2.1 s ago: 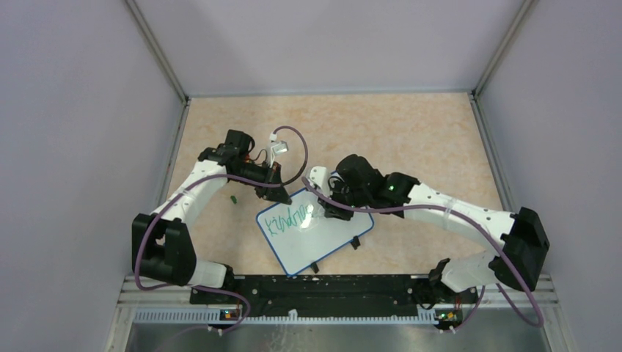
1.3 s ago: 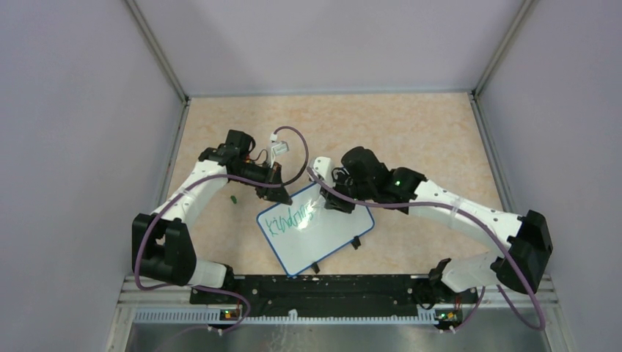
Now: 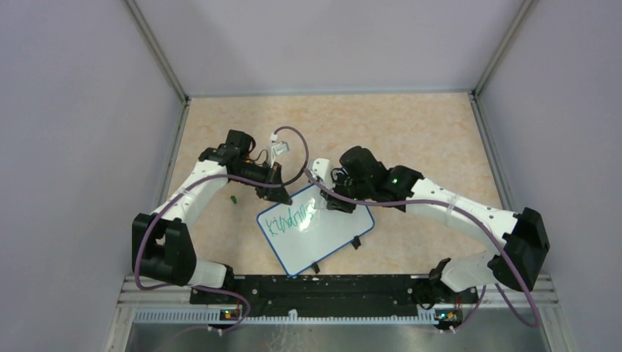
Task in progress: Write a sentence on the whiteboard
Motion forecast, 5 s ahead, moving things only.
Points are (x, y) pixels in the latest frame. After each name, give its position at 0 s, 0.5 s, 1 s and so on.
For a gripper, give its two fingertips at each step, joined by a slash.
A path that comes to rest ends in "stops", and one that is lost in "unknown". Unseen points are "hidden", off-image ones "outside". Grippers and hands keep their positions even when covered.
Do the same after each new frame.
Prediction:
white marker with green ink: (328, 201) (331, 207) (332, 204) (334, 199) (336, 194) (339, 192) (341, 197) (340, 196) (338, 189) stops
robot's right gripper: (328, 205)/(329, 204) (333, 211)/(334, 210) (331, 212)/(332, 211) (335, 199)/(335, 198) (336, 197)/(336, 196) (339, 193)/(340, 192) (340, 205)/(340, 204) (343, 200)/(343, 199) (336, 191)/(337, 190) stops

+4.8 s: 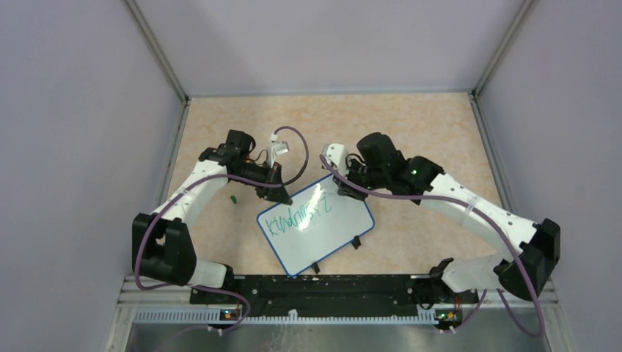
white marker with green ink: (338, 189) (341, 192) (343, 199) (343, 200) (343, 192) (341, 196) (329, 212) (317, 229) (317, 236) (316, 238) (312, 234)
robot's right gripper: (339, 191)/(339, 189) (342, 193)/(343, 192) (345, 202)/(345, 201) (345, 204)/(345, 202) (344, 193)/(344, 192) (348, 195)/(348, 194) (347, 208)/(347, 207) (316, 233)/(316, 232) (310, 240)/(310, 238) (316, 242)/(316, 240) (308, 236)/(308, 234)

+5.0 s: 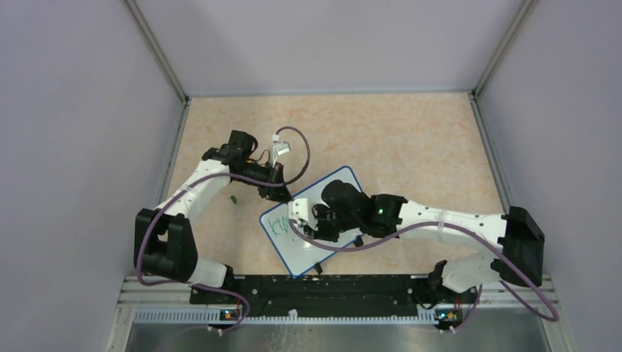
white marker with green ink: (312, 233) (306, 242) (302, 245) (302, 244) (304, 243) (306, 243) (306, 240) (306, 244) (303, 250) (304, 247) (307, 242)
robot's right gripper: (308, 236)/(308, 235) (304, 245)/(304, 243) (302, 246)/(302, 244) (302, 244)/(302, 243) (307, 247)/(306, 246) (307, 243)/(307, 242) (306, 238)/(306, 236) (310, 246)/(309, 245) (306, 254)/(305, 253) (307, 245)/(307, 244) (309, 241)/(309, 240)

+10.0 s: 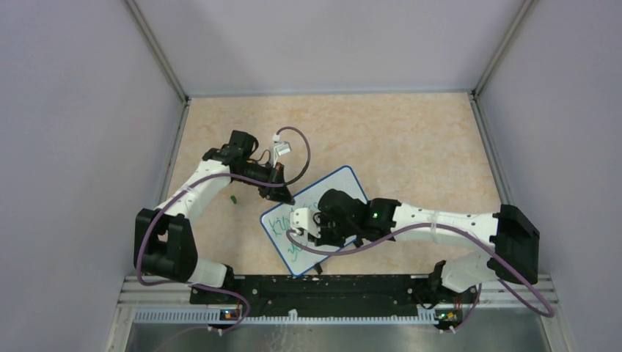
white marker with green ink: (314, 240) (314, 237) (315, 237) (318, 238) (320, 237) (319, 236) (320, 237) (322, 238) (325, 235) (332, 231) (333, 225)
robot's right gripper: (319, 240)/(319, 239) (318, 236)/(318, 234) (318, 236)/(318, 235) (322, 239)/(322, 237) (324, 236)/(324, 235) (321, 234)/(321, 233) (325, 236)/(325, 235) (327, 240)/(327, 239) (327, 236)/(327, 235) (332, 233)/(332, 232) (335, 225)/(335, 224)

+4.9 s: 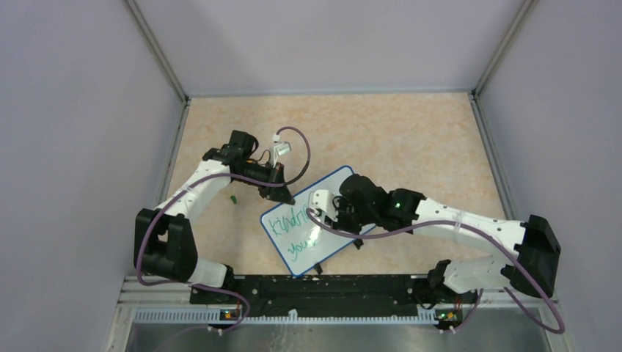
white marker with green ink: (332, 225) (335, 229) (337, 225) (338, 224) (339, 224) (341, 220) stops
robot's right gripper: (334, 226)/(335, 224) (337, 230)/(337, 229) (340, 229)/(340, 228) (339, 223)/(339, 222) (343, 231)/(343, 230) (343, 222)/(343, 221) (348, 220)/(348, 219) (345, 220)/(346, 219) (347, 227)/(347, 225) (351, 225)/(351, 223) (348, 219)/(348, 218)

